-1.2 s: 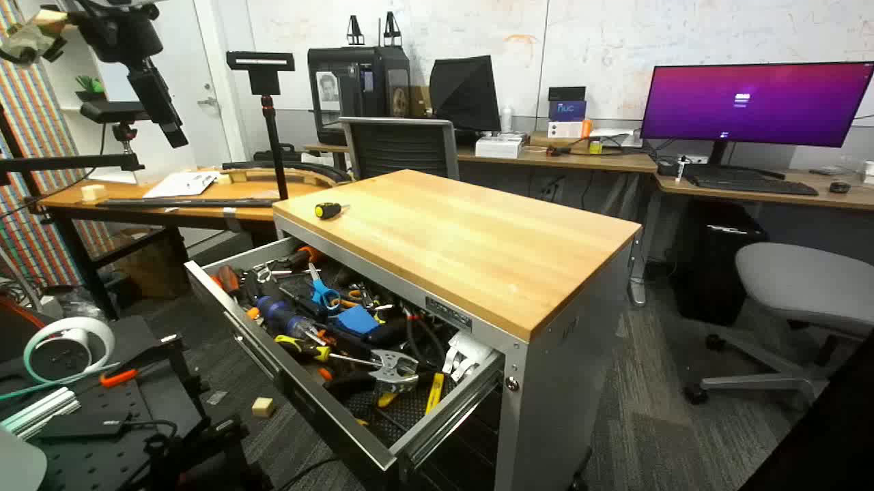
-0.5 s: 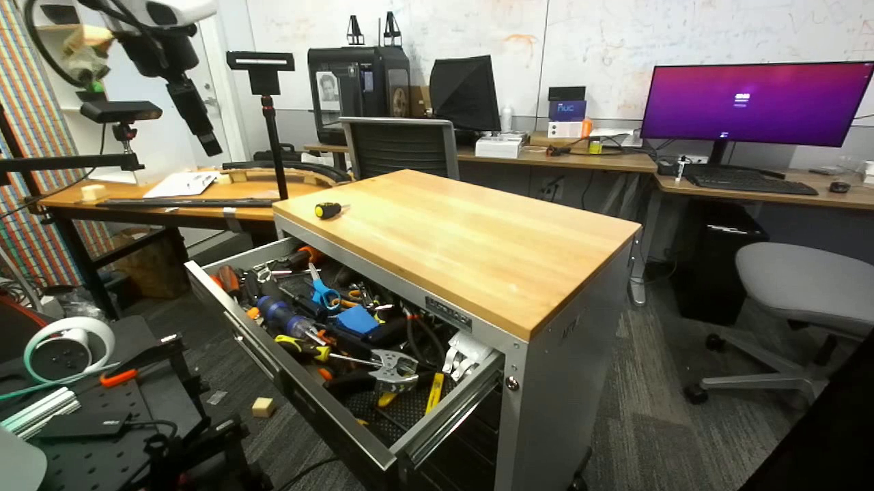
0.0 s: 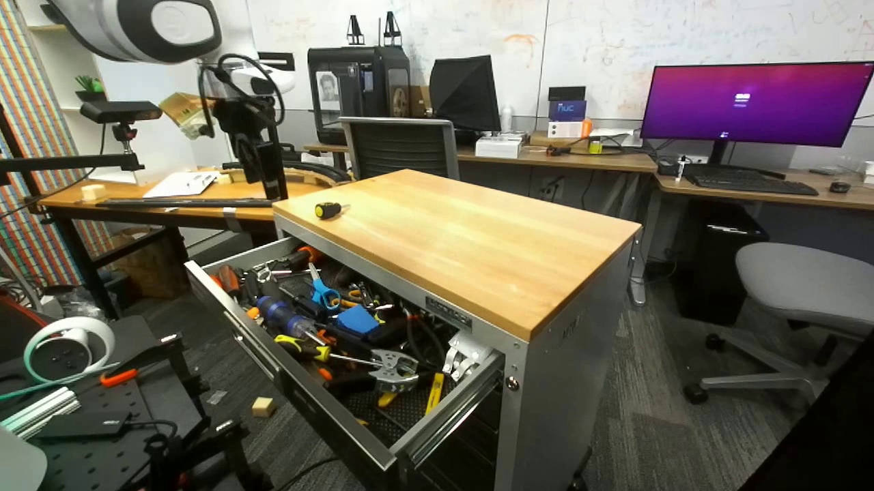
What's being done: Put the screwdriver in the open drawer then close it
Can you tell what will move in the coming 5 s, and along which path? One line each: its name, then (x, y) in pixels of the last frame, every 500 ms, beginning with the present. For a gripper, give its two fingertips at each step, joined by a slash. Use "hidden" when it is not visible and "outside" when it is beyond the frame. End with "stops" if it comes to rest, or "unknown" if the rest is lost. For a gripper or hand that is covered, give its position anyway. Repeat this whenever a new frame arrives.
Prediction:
stubby black and yellow screwdriver: (329, 210) (329, 210) (329, 208) (321, 210) (301, 233) (277, 271) (270, 288) (270, 289) (276, 287) (299, 276) hidden
metal tool drawer: (341, 340) (341, 340) (341, 340) (341, 340) (341, 340) (341, 340) (341, 340) (341, 340) (347, 337) (369, 323) (389, 312)
gripper: (273, 198)/(255, 183) (322, 205)/(297, 199) (341, 211)/(323, 208) (340, 212)/(334, 211) (309, 226)/(304, 223) (271, 258)/(261, 250) (260, 270)/(245, 254) (172, 305)/(162, 290) (204, 317)/(201, 313) (242, 289)/(241, 288) (261, 272)/(261, 272)

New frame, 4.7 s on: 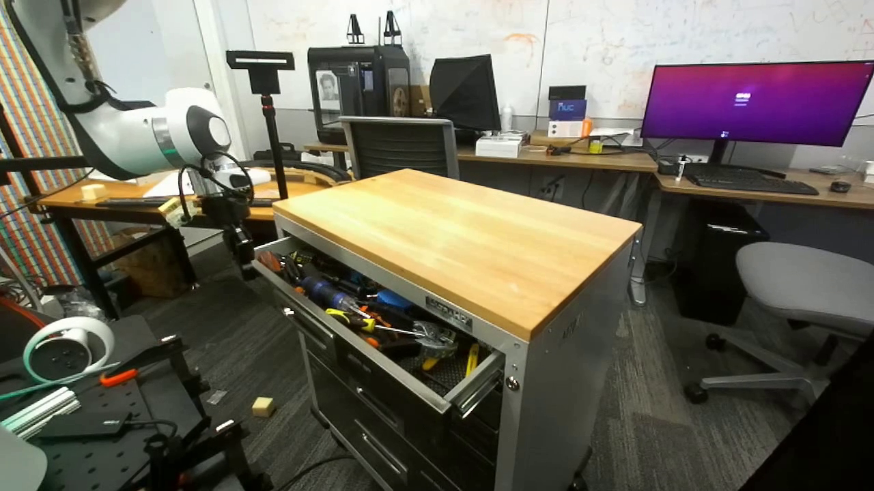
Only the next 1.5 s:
metal tool drawer: (378, 318) (395, 308) (414, 296) (414, 296)
gripper: (251, 279)/(251, 279) (271, 269)/(271, 269) (304, 257)/(304, 257) (294, 248)/(287, 245)

